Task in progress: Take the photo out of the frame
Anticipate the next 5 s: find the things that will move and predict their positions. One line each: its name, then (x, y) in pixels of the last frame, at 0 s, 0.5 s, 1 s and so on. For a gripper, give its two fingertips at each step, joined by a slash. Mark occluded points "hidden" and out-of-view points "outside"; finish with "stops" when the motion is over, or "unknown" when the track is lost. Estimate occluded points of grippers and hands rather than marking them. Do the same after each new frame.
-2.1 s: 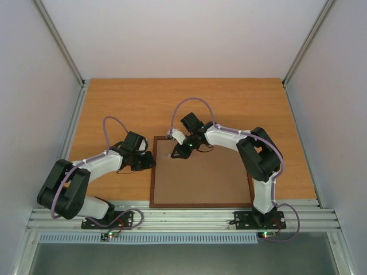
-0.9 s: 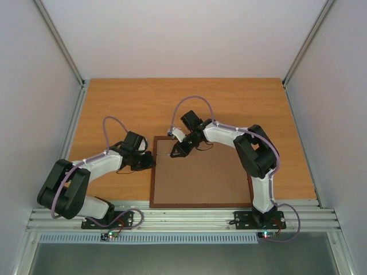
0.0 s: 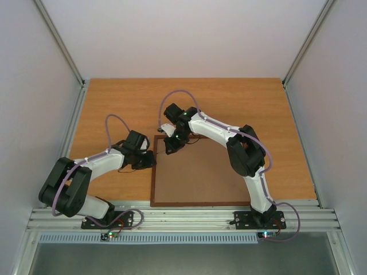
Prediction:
brown wooden picture frame: (201, 170) (202, 169) (204, 169) (206, 169) (206, 169) (206, 169) (206, 169) (201, 170) (201, 170) (201, 170) (194, 163)
small clear screwdriver: (166, 151) (163, 150) (162, 150) (161, 151) (187, 149) (200, 149) stops
robot's left gripper: (155, 162)/(157, 162) (156, 162)/(158, 162) (157, 162)/(159, 162) (158, 165)/(160, 165) (152, 159)/(161, 158) (155, 152)/(166, 152) (158, 151)/(163, 152) (146, 160)/(156, 159) (144, 146)/(157, 146) (149, 147)/(158, 147) (152, 146)/(154, 146)
robot's right gripper: (166, 153)/(167, 152) (163, 153)/(164, 151) (162, 153)/(163, 151) (159, 152)/(160, 150) (187, 149)/(188, 148) (200, 153)/(201, 151) stops

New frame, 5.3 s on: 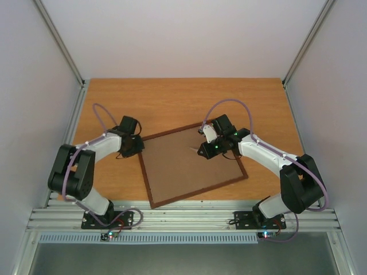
brown wooden picture frame: (191, 159) (180, 153) (178, 153) (179, 152) (179, 151) (181, 151) (190, 151) (191, 152) (191, 152) (193, 152) (195, 153)
small clear screwdriver: (199, 151) (197, 151) (197, 151) (197, 151) (195, 151) (194, 151) (194, 151) (194, 151) (193, 151) (187, 158) (180, 165)
robot's left gripper: (138, 149)/(140, 148) (130, 159)/(132, 157) (131, 166)/(140, 161) (121, 153)/(134, 146) (123, 150)/(136, 142) (132, 157)/(144, 150) (141, 169)/(154, 165) (138, 174)/(152, 171) (143, 167)/(154, 167) (150, 171)/(154, 171) (153, 175)/(159, 175)
robot's right gripper: (199, 153)/(200, 151) (198, 153)/(199, 152) (198, 153)/(199, 151) (198, 154)/(199, 152) (197, 154)/(198, 152) (196, 154)/(197, 152) (196, 154)/(197, 152) (196, 154)/(197, 152) (196, 154)/(197, 152) (189, 156)/(190, 154) (179, 168)/(179, 166)

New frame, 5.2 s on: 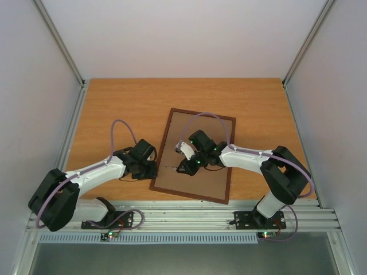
small clear screwdriver: (177, 168) (172, 172) (171, 172) (170, 172) (169, 171) (167, 171) (165, 170) (165, 169) (164, 169) (166, 171) (174, 160)
robot's left gripper: (153, 174)/(158, 173) (155, 175)/(158, 175) (155, 175)/(158, 175) (156, 175)/(159, 175) (157, 175)/(160, 175) (158, 177)/(160, 177) (160, 178)/(162, 178) (160, 178)/(163, 178) (160, 177)/(163, 177) (159, 179)/(162, 179) (155, 180)/(163, 181)
robot's right gripper: (177, 171)/(178, 169) (175, 175)/(176, 173) (174, 175)/(174, 173) (173, 175)/(174, 173) (171, 173)/(172, 171) (168, 174)/(169, 172) (166, 174)/(167, 172) (165, 172)/(167, 170) (165, 172)/(166, 170) (169, 174)/(170, 171) (173, 161)/(174, 159)

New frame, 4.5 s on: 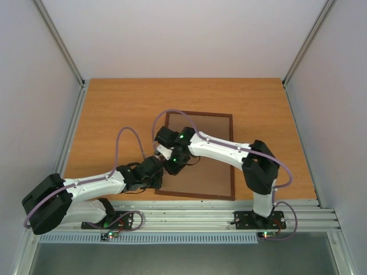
brown wooden picture frame: (197, 153) (198, 154) (198, 154) (198, 154) (198, 154) (198, 154) (198, 153) (201, 157) (202, 161) (200, 164) (200, 164)
small clear screwdriver: (166, 171) (174, 159) (179, 150) (180, 149) (178, 149) (178, 149) (178, 147) (176, 149) (169, 146) (171, 147) (182, 143)
robot's left gripper: (160, 179)/(162, 179) (154, 179)/(163, 180) (152, 161)/(162, 161) (159, 158)/(165, 157) (162, 158)/(166, 158) (163, 158)/(165, 158) (164, 158)/(166, 158) (167, 164)/(170, 164) (168, 167)/(170, 167) (166, 171)/(169, 171) (157, 164)/(165, 163)
robot's right gripper: (169, 173)/(170, 171) (174, 161)/(175, 158) (182, 151)/(183, 149) (182, 151)/(183, 149) (180, 152)/(181, 150) (179, 151)/(180, 150) (178, 149)/(178, 148) (176, 152)/(177, 151) (165, 146)/(166, 144) (166, 149)/(168, 147) (182, 143)/(183, 141)

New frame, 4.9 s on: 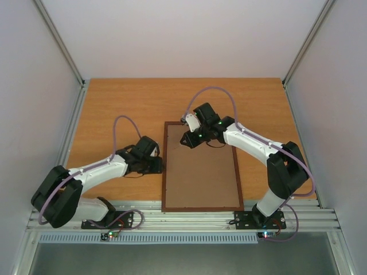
small clear screwdriver: (182, 143) (182, 142) (180, 141) (170, 147) (164, 152) (163, 156) (162, 156) (172, 151) (183, 147) (188, 148) (186, 150)
robot's left gripper: (158, 167)/(166, 167) (157, 148)/(167, 147) (154, 141)/(164, 137) (157, 144)/(163, 138) (154, 142)/(154, 141) (156, 145)/(156, 145) (157, 145)/(157, 144) (155, 145)/(157, 143) (150, 152)/(161, 149) (160, 150)/(170, 149) (165, 150)/(168, 150)
robot's right gripper: (181, 143)/(182, 141) (182, 141)/(183, 139) (182, 141)/(183, 139) (166, 146)/(168, 144) (163, 153)/(165, 151) (167, 161)/(169, 155) (167, 166)/(168, 160) (171, 162)/(172, 159) (189, 156)/(190, 154) (193, 157)/(194, 154) (193, 160)/(194, 158)

